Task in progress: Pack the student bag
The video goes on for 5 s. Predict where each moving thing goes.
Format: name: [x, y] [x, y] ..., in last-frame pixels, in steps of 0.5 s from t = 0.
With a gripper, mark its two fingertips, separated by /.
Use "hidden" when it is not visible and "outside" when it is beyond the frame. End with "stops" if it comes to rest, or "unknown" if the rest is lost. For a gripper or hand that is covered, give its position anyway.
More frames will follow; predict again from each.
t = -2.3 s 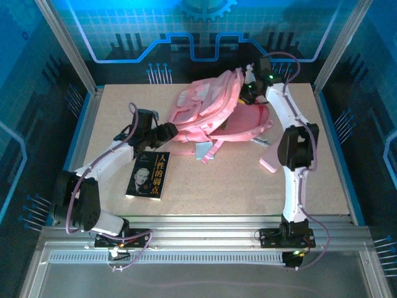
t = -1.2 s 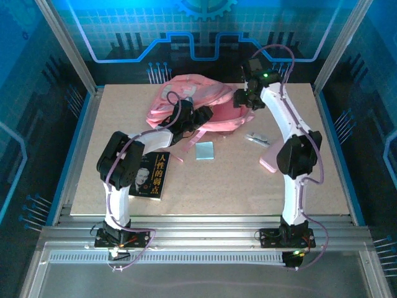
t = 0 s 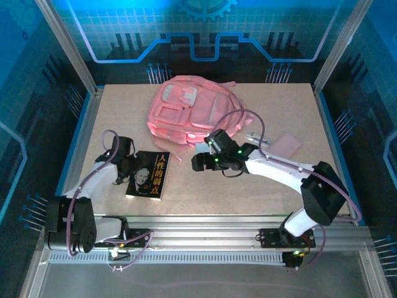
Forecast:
black book with yellow title: [148, 175] [148, 175] [148, 175] [150, 174] [161, 172] [167, 171] [166, 171] [167, 168] [171, 163] [173, 163] [169, 149]
robot's left gripper: [125, 175]/[142, 162] [146, 177]/[163, 165] [138, 176]/[154, 162] [129, 179]/[147, 167] [150, 180]/[165, 166] [150, 183]/[165, 168] [149, 182]/[164, 168] [143, 168]/[156, 153] [150, 175]/[162, 160] [161, 168]/[164, 164] [160, 154]/[161, 152]
robot's right gripper: [196, 164]/[212, 162] [189, 171]/[204, 169] [178, 174]/[192, 172] [169, 174]/[182, 172] [172, 174]/[184, 171] [173, 169]/[180, 169] [175, 169]/[176, 169] [179, 161]/[179, 161] [186, 165]/[186, 165] [186, 165]/[186, 165] [184, 160]/[197, 164]

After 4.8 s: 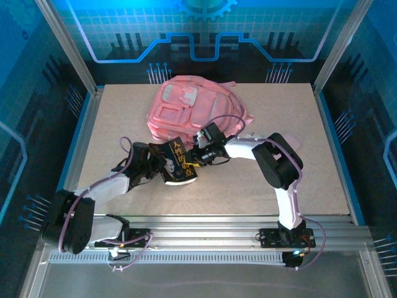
pink backpack: [195, 110] [195, 110] [195, 110] [195, 110] [195, 110] [195, 110] [194, 111] [193, 111] [191, 112] [188, 112] [180, 113]
black book with yellow title: [174, 161] [162, 129] [167, 124] [166, 120] [201, 110] [257, 111] [268, 114] [266, 117] [265, 120] [245, 119] [218, 118]
robot's left gripper: [162, 163]/[164, 161] [155, 132]/[156, 130] [162, 118]/[163, 116] [159, 125]/[160, 123] [169, 131]/[181, 117] [204, 112]/[222, 107] [213, 119]/[229, 121] [218, 124]/[218, 124] [208, 109]/[208, 109] [202, 103]/[202, 103] [197, 93]/[199, 92]
robot's right gripper: [185, 163]/[189, 164] [183, 148]/[199, 154] [174, 135]/[184, 147] [178, 134]/[179, 136] [209, 122]/[209, 123] [268, 121]/[269, 121] [282, 133]/[283, 133] [280, 133]/[281, 134] [275, 132]/[275, 133] [254, 129]/[255, 129] [225, 124]/[226, 125]

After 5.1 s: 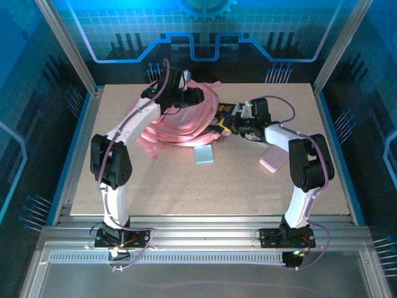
black book with yellow title: [213, 118] [208, 111] [200, 110] [193, 110] [181, 111] [176, 119] hidden hidden hidden hidden hidden
robot's left gripper: [193, 100]/[202, 97] [197, 119]/[214, 123] [198, 115]/[202, 116] [196, 108]/[196, 108] [195, 97]/[195, 97] [200, 98]/[200, 98] [194, 101]/[213, 99] [159, 140]/[176, 131] [152, 149]/[161, 137] [163, 136]/[163, 136] [169, 133]/[169, 133]
robot's right gripper: [221, 124]/[221, 125] [217, 119]/[217, 119] [216, 119]/[217, 120] [212, 120]/[213, 121] [189, 117]/[190, 117] [195, 119]/[202, 124] [218, 125]/[229, 126] [198, 143]/[210, 141] [192, 144]/[203, 142] [191, 148]/[200, 145] [184, 149]/[191, 147]

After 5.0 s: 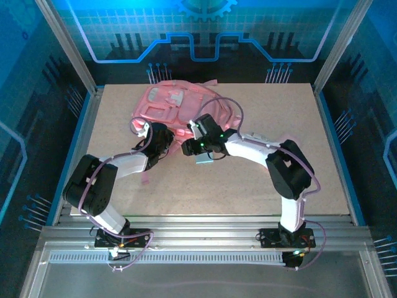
robot's left gripper: [169, 133]/[169, 133] [170, 135]/[170, 134] [169, 131]/[169, 131] [167, 129]/[167, 129] [168, 130]/[168, 130] [168, 131]/[168, 131] [166, 133]/[166, 133] [170, 130]/[170, 130] [171, 125]/[171, 125] stops
robot's right gripper: [184, 149]/[192, 147] [177, 146]/[185, 142] [177, 140]/[177, 140] [187, 139]/[187, 139] [176, 140]/[182, 137] [174, 140]/[179, 136] [173, 139]/[176, 137] [181, 137]/[181, 137] [183, 143]/[187, 141] [173, 139]/[180, 135] [177, 137]/[177, 137]

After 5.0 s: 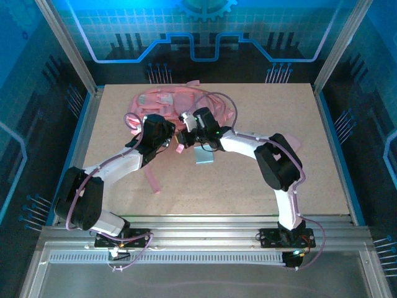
robot's left gripper: [172, 126]/[172, 125] [171, 127]/[171, 126] [166, 127]/[166, 127] [156, 120]/[165, 104] [164, 139]/[171, 122] [175, 130]/[175, 129] [165, 131]/[166, 130] [148, 124]/[156, 108] [142, 137]/[149, 120] [150, 148]/[153, 130] [156, 136]/[156, 135]
robot's right gripper: [177, 137]/[177, 137] [200, 138]/[200, 138] [224, 133]/[224, 133] [200, 134]/[200, 134] [181, 136]/[181, 136] [188, 147]/[188, 147] [218, 139]/[218, 139] [198, 139]/[198, 139] [163, 137]/[163, 137] [165, 145]/[165, 145] [173, 149]/[173, 149]

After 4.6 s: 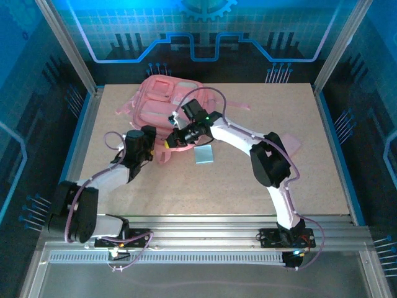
pink backpack: [174, 112] [174, 113] [172, 115] [168, 117] [167, 117] [167, 117] [166, 118] [167, 119] [167, 119] [165, 122] [166, 125]
robot's left gripper: [150, 147]/[153, 130] [156, 136]/[156, 135] [147, 136]/[148, 134] [140, 137]/[141, 135] [140, 137]/[141, 135] [140, 138]/[141, 136] [140, 137]/[141, 136] [140, 139]/[141, 137] [140, 139]/[140, 137] [130, 149]/[138, 131] [129, 145]/[140, 128]
robot's right gripper: [166, 147]/[166, 147] [178, 150]/[178, 150] [200, 141]/[200, 141] [214, 140]/[216, 140] [186, 145]/[195, 143] [184, 149]/[192, 148] [184, 147]/[190, 145] [185, 148]/[185, 148] [213, 132]/[213, 132] [213, 130]/[222, 130] [188, 120]/[198, 118]

